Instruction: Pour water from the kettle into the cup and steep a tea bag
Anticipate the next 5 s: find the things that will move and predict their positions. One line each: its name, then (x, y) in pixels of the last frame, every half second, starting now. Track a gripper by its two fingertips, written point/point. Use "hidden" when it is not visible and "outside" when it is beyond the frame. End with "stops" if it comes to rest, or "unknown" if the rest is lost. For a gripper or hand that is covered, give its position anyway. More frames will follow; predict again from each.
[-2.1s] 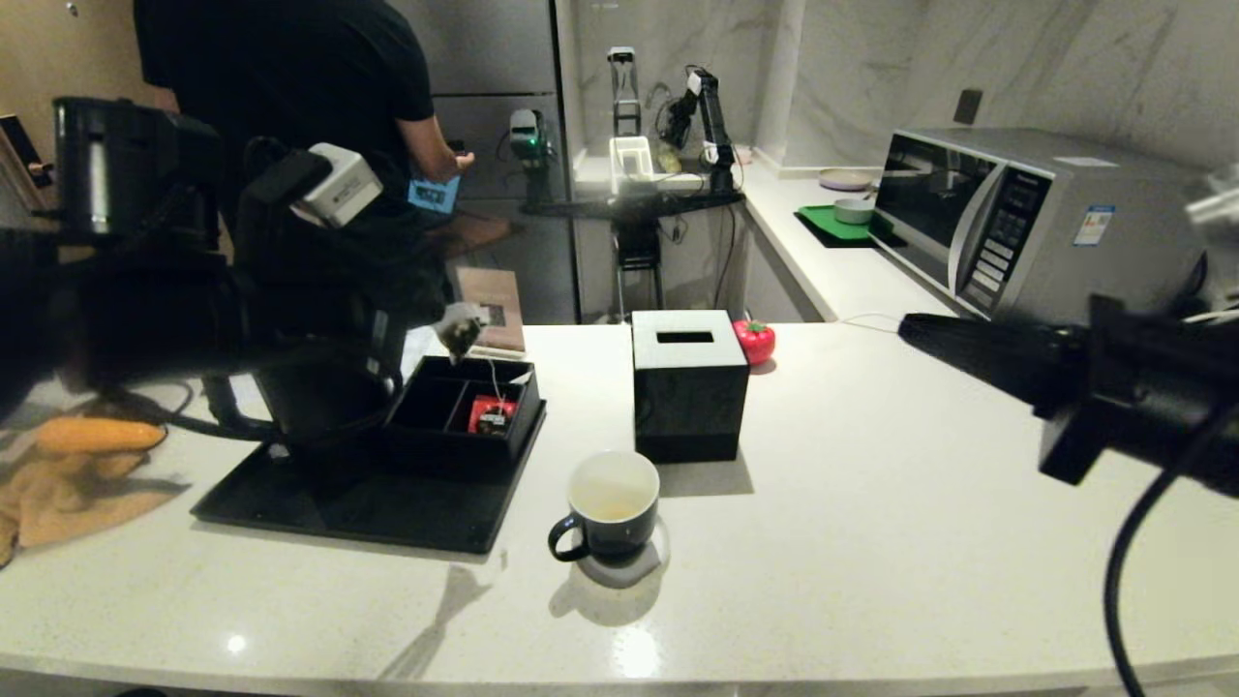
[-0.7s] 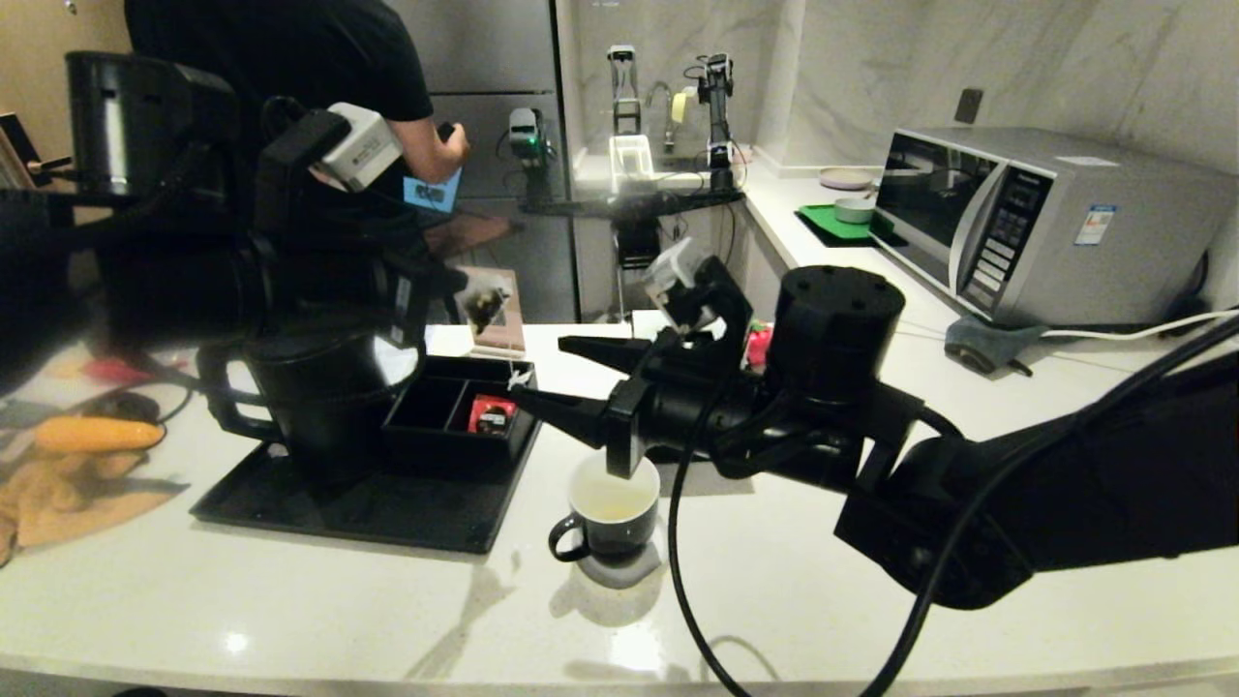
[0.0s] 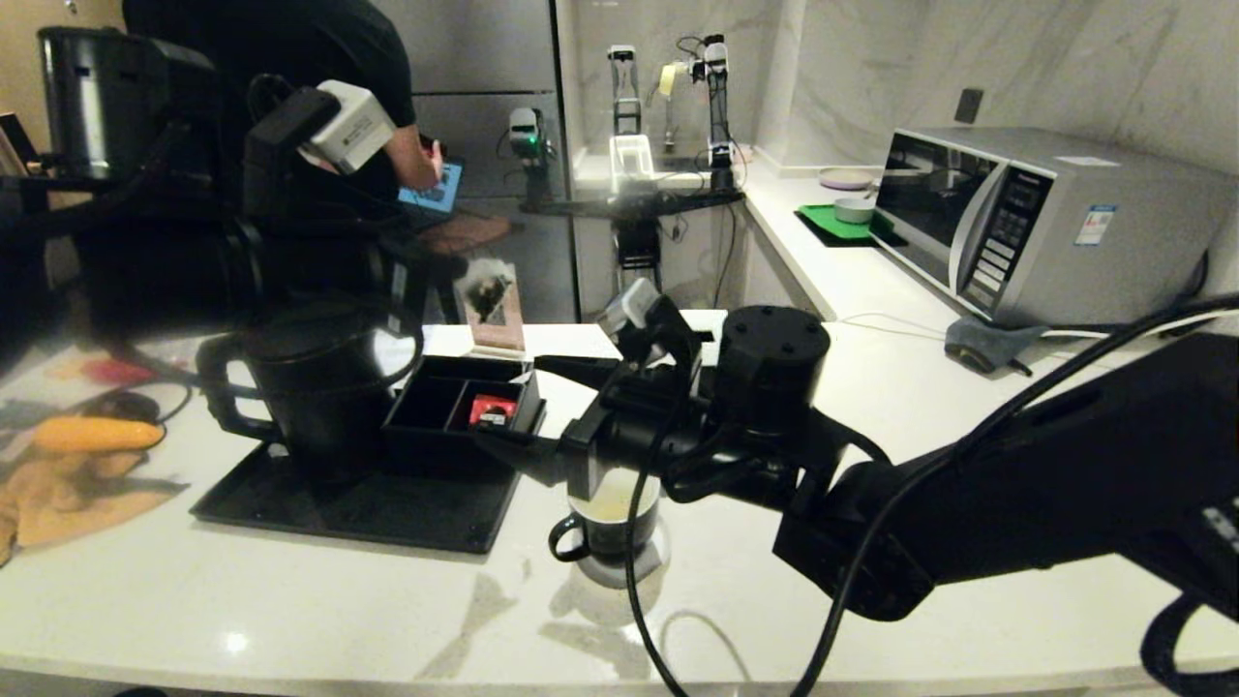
tea bag: (486, 292) (483, 284) (482, 279) (491, 286) (496, 291) (496, 292) (491, 309) (508, 412) (545, 439) (531, 433) (545, 446)
robot's left gripper: (460, 255)/(462, 256) (455, 246)/(458, 247) (455, 245)/(458, 246) (470, 251)/(473, 252) (469, 253)/(471, 254) (468, 254)/(470, 255) (468, 257)/(470, 258) (441, 242)/(487, 264) (408, 245)/(486, 284) (379, 265)/(469, 315) (355, 276)/(451, 330)
robot's right gripper: (464, 409)/(536, 342) (449, 399)/(525, 339) (458, 377)/(533, 325) (461, 370)/(535, 319) (486, 349)/(516, 329) (500, 336)/(501, 335) (500, 335)/(501, 334) (501, 331)/(502, 330) (501, 317)/(503, 316) (526, 270)/(528, 269) (553, 284)/(555, 283)

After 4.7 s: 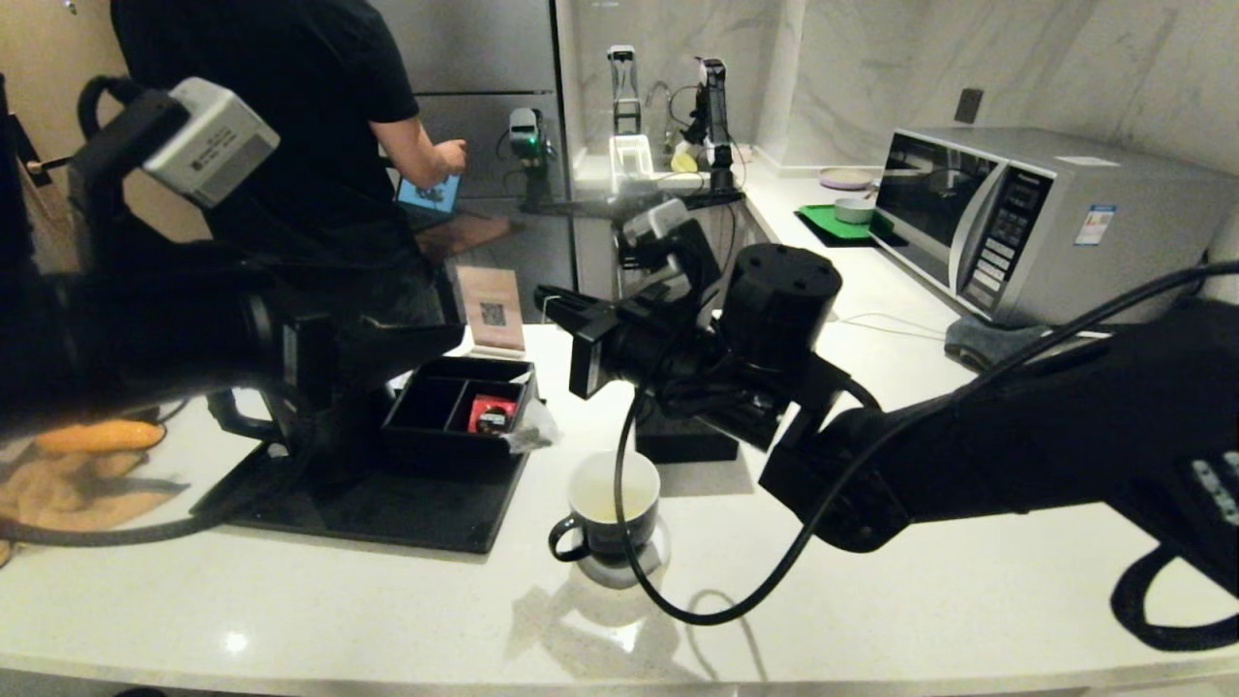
tea bag: (529, 428) (559, 462) (581, 475) (597, 460) (617, 454) (599, 459) (597, 460) (617, 455) (637, 449) (622, 470) (598, 500)
robot's left gripper: (368, 265)/(462, 317) (344, 302)/(440, 361) (310, 352)/(410, 410) (301, 411)/(360, 448) (268, 492)/(270, 493) (183, 615)/(186, 617) outside outside outside outside outside
robot's right gripper: (537, 273)/(539, 272) (567, 301)/(568, 300) (590, 316)/(592, 315) (591, 315)/(593, 313) (593, 308)/(595, 306) (595, 298)/(597, 297) (595, 298)/(597, 297) (595, 304)/(597, 303) (600, 314)/(602, 313) (599, 329)/(601, 328) (596, 352)/(598, 351)

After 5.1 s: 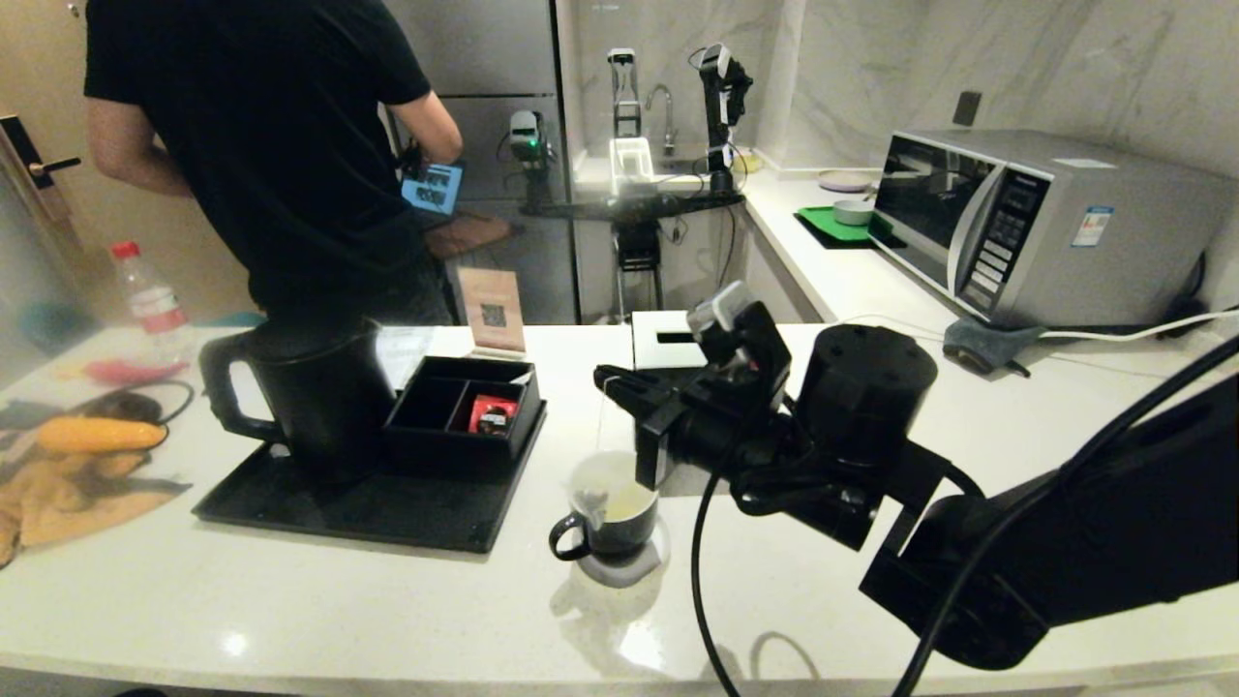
tea bag: (591, 507) (605, 504) (608, 510) (609, 508) (601, 483) (605, 483) (606, 503) (607, 516) (606, 512) (604, 508) (598, 486)
robot's right gripper: (596, 355)/(598, 353) (593, 385)/(594, 383) (595, 418)/(597, 416) (593, 412)/(594, 410) (589, 343)/(590, 342) (587, 336)/(589, 335) (593, 391)/(594, 389) (584, 440)/(585, 439) (581, 435)/(582, 433) (583, 372)/(585, 370) (582, 342)/(584, 340)

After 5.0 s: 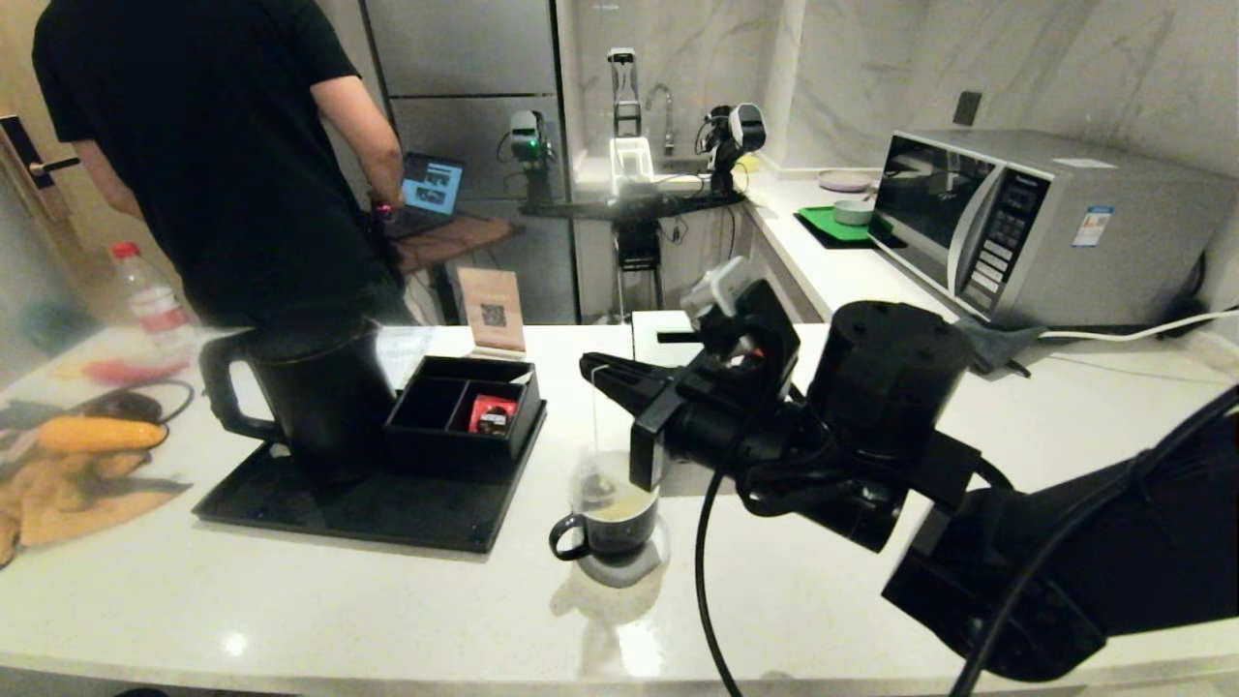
tea bag: (598, 486) (595, 520) (593, 534) (589, 516) (585, 478) (606, 461) (614, 496) (615, 510) (614, 511) (613, 501) (616, 483)
robot's right gripper: (582, 342)/(584, 340) (574, 366)/(576, 365) (570, 392)/(571, 391) (565, 361)/(567, 359) (563, 325)/(565, 324) (589, 324)/(590, 323) (600, 375)/(601, 374) (598, 427)/(599, 425) (595, 427)/(597, 426) (591, 387)/(593, 386) (593, 334)/(595, 333)

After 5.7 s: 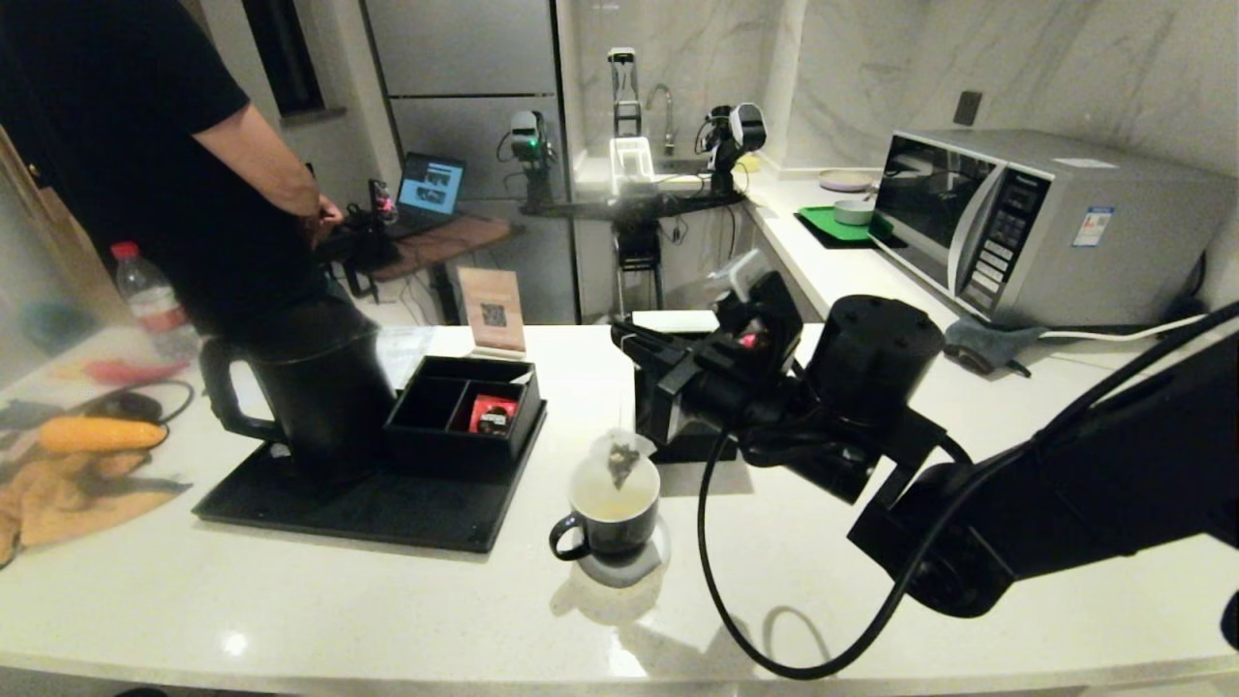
tea bag: (619, 459) (643, 463) (647, 445) (638, 365) (663, 309) (702, 309) (693, 331) stops
robot's right gripper: (614, 311)/(616, 310) (640, 330)/(642, 329) (639, 314)/(641, 313) (628, 204)/(630, 203) (679, 130)/(681, 130) (712, 185)/(713, 184) (697, 210)/(698, 209) (676, 244)/(677, 243) (677, 270)/(678, 270) (680, 266)/(681, 266) (676, 264)/(691, 256)

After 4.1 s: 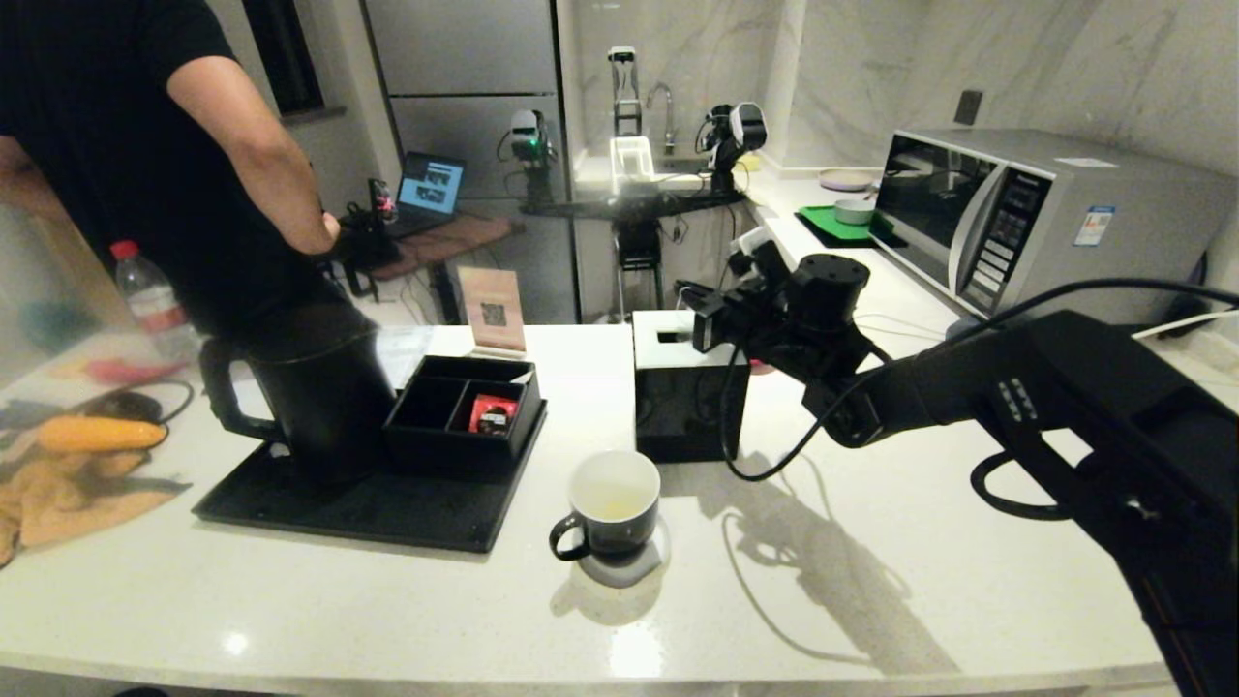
robot's right gripper: (677, 270)/(678, 270) (681, 264)/(683, 264) (671, 263)/(697, 251) (668, 257)/(716, 232) (676, 255)/(732, 217) (678, 266)/(734, 217) (690, 284)/(740, 220) (715, 291)/(751, 214) (741, 276)/(768, 193) (754, 314)/(768, 232) (759, 357)/(768, 278)

